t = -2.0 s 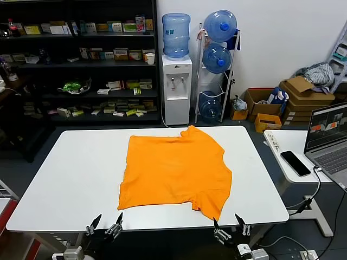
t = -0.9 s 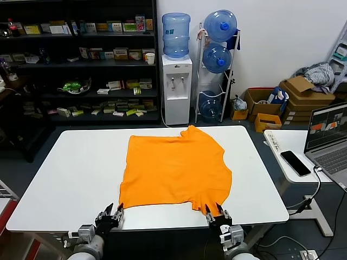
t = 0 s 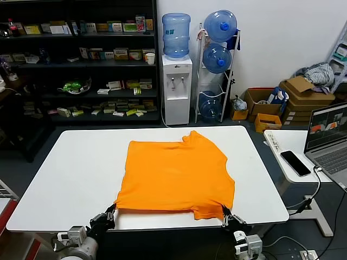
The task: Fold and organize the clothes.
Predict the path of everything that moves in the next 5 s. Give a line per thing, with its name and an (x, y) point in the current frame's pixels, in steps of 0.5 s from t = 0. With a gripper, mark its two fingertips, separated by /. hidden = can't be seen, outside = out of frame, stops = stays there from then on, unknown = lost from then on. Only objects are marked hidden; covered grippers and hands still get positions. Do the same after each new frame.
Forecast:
orange T-shirt: (178, 177) (178, 170) (177, 165) (178, 165) (178, 165) (178, 165) (178, 166) (179, 171) (180, 182) (182, 193) (182, 193)
robot's left gripper: (115, 203)/(116, 203) (120, 182)/(122, 182) (126, 164)/(127, 164) (116, 170)/(127, 170) (114, 184)/(131, 184) (116, 185)/(132, 185) (121, 187)/(127, 187) (122, 188)/(123, 188) (116, 201)/(117, 202) (108, 205)/(117, 205) (106, 169)/(123, 169)
robot's right gripper: (228, 203)/(227, 204) (226, 180)/(225, 180) (216, 164)/(213, 164) (229, 165)/(215, 167) (241, 180)/(222, 182) (240, 184)/(224, 185) (234, 184)/(229, 184) (236, 187)/(234, 187) (246, 209)/(244, 210) (255, 196)/(243, 198) (244, 159)/(226, 159)

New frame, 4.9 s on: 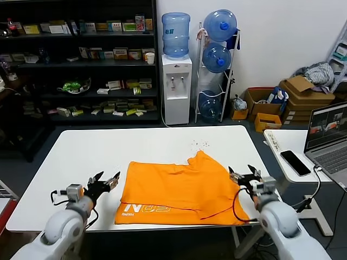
orange T-shirt: (182, 193) (182, 193) (182, 193) (182, 193) (181, 192) (180, 194) (181, 201) (183, 203) (185, 205) (185, 205) (173, 203)
robot's left gripper: (104, 174)/(120, 174) (116, 164)/(133, 163) (121, 165)/(137, 165) (131, 164)/(138, 165) (132, 164)/(133, 164) (126, 165)/(127, 165) (126, 182)/(127, 182) (120, 191)/(130, 193) (112, 201)/(131, 203) (118, 205)/(129, 206) (119, 198)/(121, 198)
robot's right gripper: (249, 163)/(230, 165) (226, 154)/(210, 155) (217, 158)/(205, 159) (211, 160)/(207, 160) (211, 155)/(209, 155) (219, 162)/(217, 162) (231, 181)/(229, 182) (247, 187)/(233, 189) (254, 188)/(233, 191) (256, 187)/(234, 190) (255, 184)/(233, 187)

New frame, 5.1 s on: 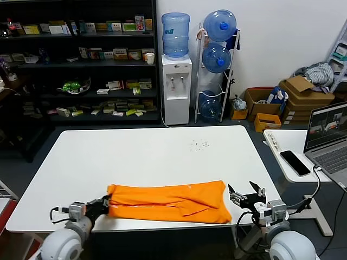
orange T-shirt: (170, 203) (115, 196) (115, 197) (125, 197) (126, 197) (126, 197) (126, 197) (126, 197) (128, 195) (76, 188) (73, 191)
robot's left gripper: (114, 196)/(116, 196) (52, 175)/(54, 176) (95, 186)/(96, 186) (139, 185)/(140, 185) (119, 182)/(129, 183) (84, 185)/(102, 187) (88, 189)/(104, 190) (100, 192)/(106, 193) (104, 184)/(105, 184) (63, 172)/(64, 172) (64, 173)/(66, 173)
robot's right gripper: (254, 183)/(232, 185) (245, 176)/(225, 178) (249, 182)/(228, 183) (248, 185)/(228, 185) (247, 184)/(227, 184) (246, 184)/(226, 185) (246, 185)/(226, 185) (247, 185)/(226, 186) (246, 184)/(225, 184) (240, 180)/(221, 181) (243, 183)/(223, 183)

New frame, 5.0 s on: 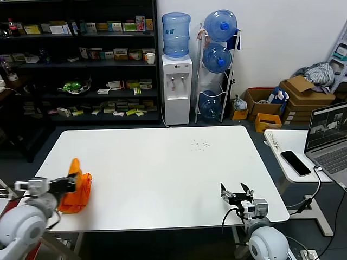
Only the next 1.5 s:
orange T-shirt: (73, 191) (118, 193) (145, 195) (146, 195)
robot's left gripper: (64, 173)/(66, 173) (148, 179)/(149, 179) (163, 173)/(170, 173) (112, 175)/(130, 174)
robot's right gripper: (243, 183)/(223, 183) (248, 187)/(227, 185) (246, 179)/(226, 179) (249, 176)/(229, 178)

